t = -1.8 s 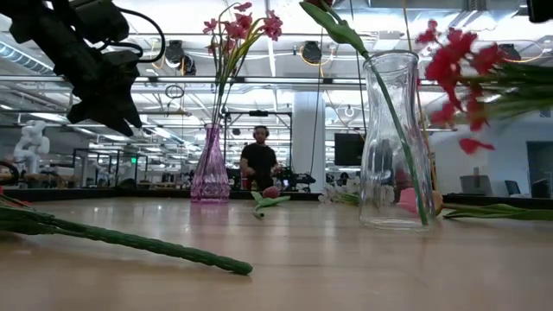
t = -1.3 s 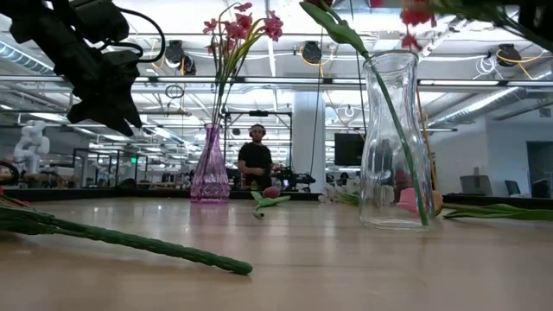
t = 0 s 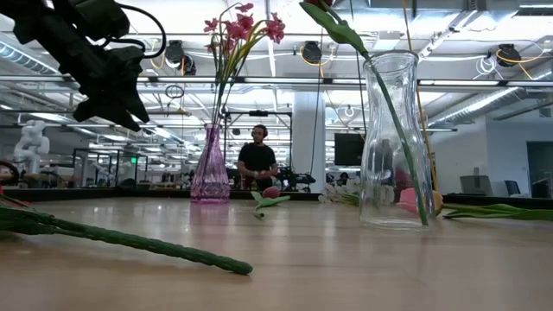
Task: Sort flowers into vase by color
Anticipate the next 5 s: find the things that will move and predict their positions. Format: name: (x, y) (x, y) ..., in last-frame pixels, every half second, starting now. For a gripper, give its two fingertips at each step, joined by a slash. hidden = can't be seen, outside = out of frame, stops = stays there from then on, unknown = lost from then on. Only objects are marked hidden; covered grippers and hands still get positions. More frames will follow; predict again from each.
red flower bunch: hidden (387, 43) (384, 54) (380, 68) stops
robot's right gripper: outside outside outside (353, 3)/(353, 3) (351, 36)/(351, 36) (354, 31)/(354, 32) (367, 24)/(365, 36) outside/(376, 21) (439, 23)/(427, 49) (506, 135)/(509, 142) (431, 134)/(431, 134)

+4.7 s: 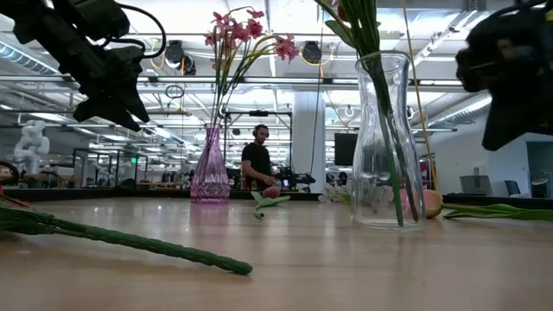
robot's left gripper: (139, 129)/(147, 120) (146, 124)/(154, 117) (154, 114)/(160, 108) (176, 106)/(177, 106) (155, 88)/(156, 88) (13, 138)/(20, 137) outside outside outside outside outside
robot's right gripper: (486, 148)/(486, 149) (419, 140)/(419, 140) (416, 172)/(416, 172) (422, 173)/(422, 173) (420, 173)/(420, 173) (419, 173)/(419, 173) stops

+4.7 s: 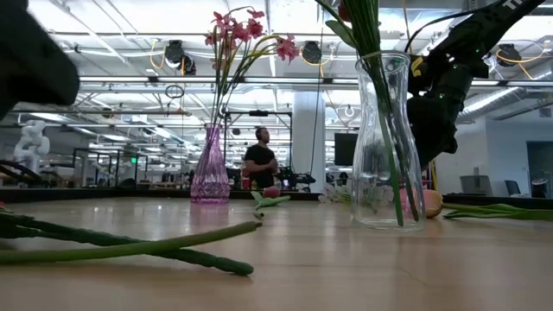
red flower bunch: (95, 238) (95, 238) (95, 238) (80, 227) (42, 202) (35, 197) (35, 198) (45, 198) (72, 197) (78, 191) (78, 186)
pink tulip: (125, 249) (124, 249) (123, 250) (123, 251) hidden hidden hidden hidden (35, 195) (63, 138) (125, 69)
robot's left gripper: outside outside outside outside outside outside outside outside outside outside (123, 72)/(123, 72)

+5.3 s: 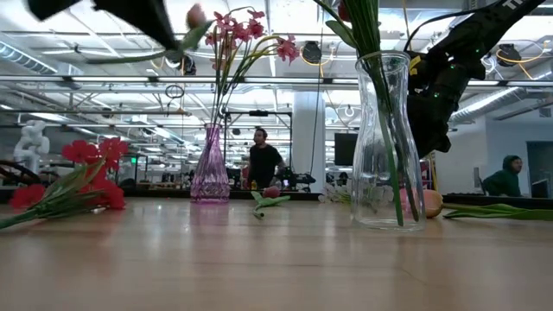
pink tulip: (171, 48) (200, 47) (171, 49) (156, 50) (128, 45) (119, 37) (136, 41) (157, 49) (184, 50) (207, 50) (214, 59)
robot's left gripper: (174, 48)/(174, 48) (218, 24)/(218, 24) (172, 27)/(172, 27) (161, 31)/(161, 31) (134, 28)/(134, 28) (142, 16)/(142, 16) (143, 7)/(143, 7) (148, 11)/(148, 11) (175, 25)/(175, 25) (206, 40)/(206, 40) (216, 62)/(216, 62)
robot's right gripper: (404, 168)/(404, 168) (405, 168)/(405, 168) (404, 168)/(404, 168) (388, 160)/(388, 160) (388, 160)/(388, 160) (383, 157)/(383, 157) (378, 154)/(378, 154) stops

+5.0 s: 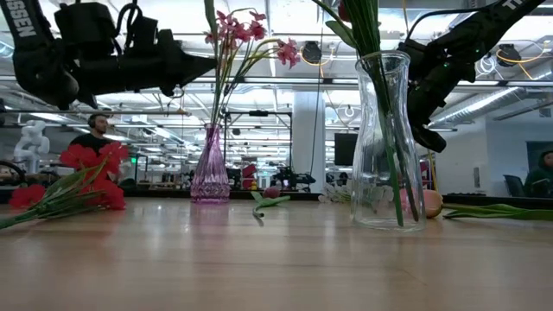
pink tulip: (214, 59) (216, 62) (220, 76) (223, 85) (224, 92) (227, 95) stops
robot's left gripper: (216, 62)/(216, 62) (219, 78)/(219, 78) (220, 99)/(220, 99) (220, 110)/(220, 110) (219, 115)/(220, 114) (217, 109)/(220, 105) (206, 94)/(209, 88) (194, 95)/(198, 90) (165, 103)/(173, 96) (151, 113)/(160, 104) (138, 146)/(155, 138)
robot's right gripper: (378, 154)/(378, 154) (378, 154)/(378, 154) (378, 154)/(378, 154) (378, 154)/(378, 154) (378, 154)/(378, 154) (378, 154)/(378, 154) (378, 154)/(378, 154) (385, 155)/(385, 155) (404, 164)/(404, 164) (405, 165)/(411, 167) (402, 163)/(411, 167)

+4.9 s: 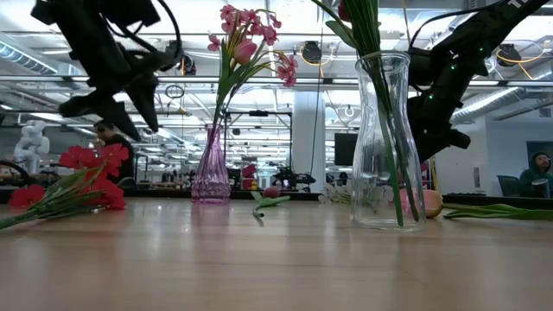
red flower bunch: (76, 186) (76, 186) (76, 186) (76, 186) (76, 186) (80, 189) (88, 194) (105, 193) (110, 193) (151, 128) (158, 70)
robot's left gripper: (140, 139)/(157, 131) (129, 144)/(148, 137) (118, 106)/(131, 102) (96, 138)/(109, 136) (42, 167)/(77, 169) (29, 199)/(76, 202) (62, 219)/(69, 219) (63, 218)/(64, 219) (68, 216)/(67, 216) (129, 170)/(129, 170) (209, 20)/(210, 19)
robot's right gripper: (403, 164)/(412, 168) (400, 162)/(409, 166) (403, 164)/(413, 168) (404, 165)/(414, 168) (404, 165)/(414, 168) (405, 165)/(415, 168) (415, 169)/(424, 172) (460, 177)/(468, 179) (494, 169)/(493, 172) (487, 155)/(487, 155) (528, 157)/(527, 157)

